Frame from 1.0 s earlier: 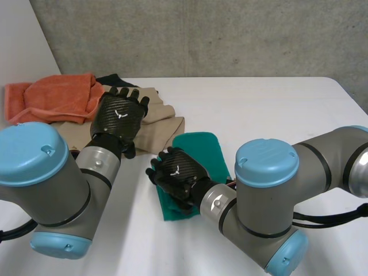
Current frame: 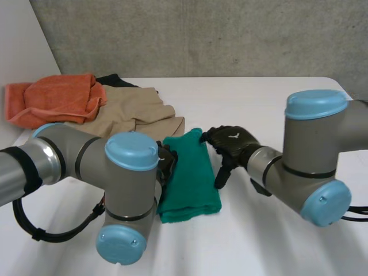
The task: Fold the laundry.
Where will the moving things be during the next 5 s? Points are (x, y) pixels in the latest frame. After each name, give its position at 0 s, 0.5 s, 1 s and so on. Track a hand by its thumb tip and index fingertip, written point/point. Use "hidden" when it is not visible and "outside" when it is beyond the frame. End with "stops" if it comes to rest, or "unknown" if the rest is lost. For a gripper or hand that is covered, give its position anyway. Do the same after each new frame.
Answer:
green towel: (187, 178) (187, 179) (189, 179) (189, 179) (207, 172) (285, 142) (344, 120) stops
left robot hand: (159, 194)/(175, 154) (156, 186)/(172, 140) (160, 169)/(179, 112) (173, 157)/(201, 97) (172, 160)/(201, 101) (175, 165)/(203, 108) (176, 167)/(204, 111) (173, 158)/(202, 100) (117, 124)/(136, 76) (118, 109)/(134, 72) (126, 100)/(140, 68)
right robot hand: (218, 186)/(201, 140) (216, 189)/(199, 142) (223, 188)/(211, 140) (215, 203)/(209, 160) (227, 177)/(224, 150) (306, 146)/(303, 127) (366, 122)/(363, 109) outside (269, 128)/(249, 77) (278, 148)/(257, 99) (286, 162)/(263, 114)

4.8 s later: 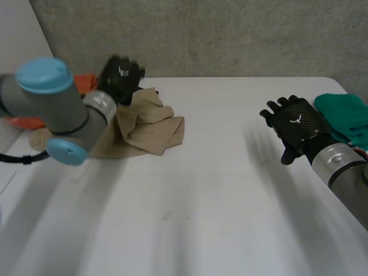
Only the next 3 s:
tan garment: (117, 123) (117, 117) (117, 111) (117, 105) (216, 132) (256, 174) (234, 182)
orange towel: (55, 101) (54, 99) (54, 97) (53, 95) (63, 113) (72, 122) (72, 122)
left robot hand: (127, 103)/(142, 71) (125, 95)/(138, 63) (124, 87)/(135, 54) (122, 79)/(131, 46) (177, 88)/(194, 52) (192, 137)/(211, 78) (164, 165)/(179, 106)
right robot hand: (285, 162)/(262, 113) (288, 162)/(266, 114) (292, 163)/(270, 115) (296, 164)/(274, 116) (310, 152)/(286, 107) (325, 144)/(294, 102) (316, 149)/(284, 101)

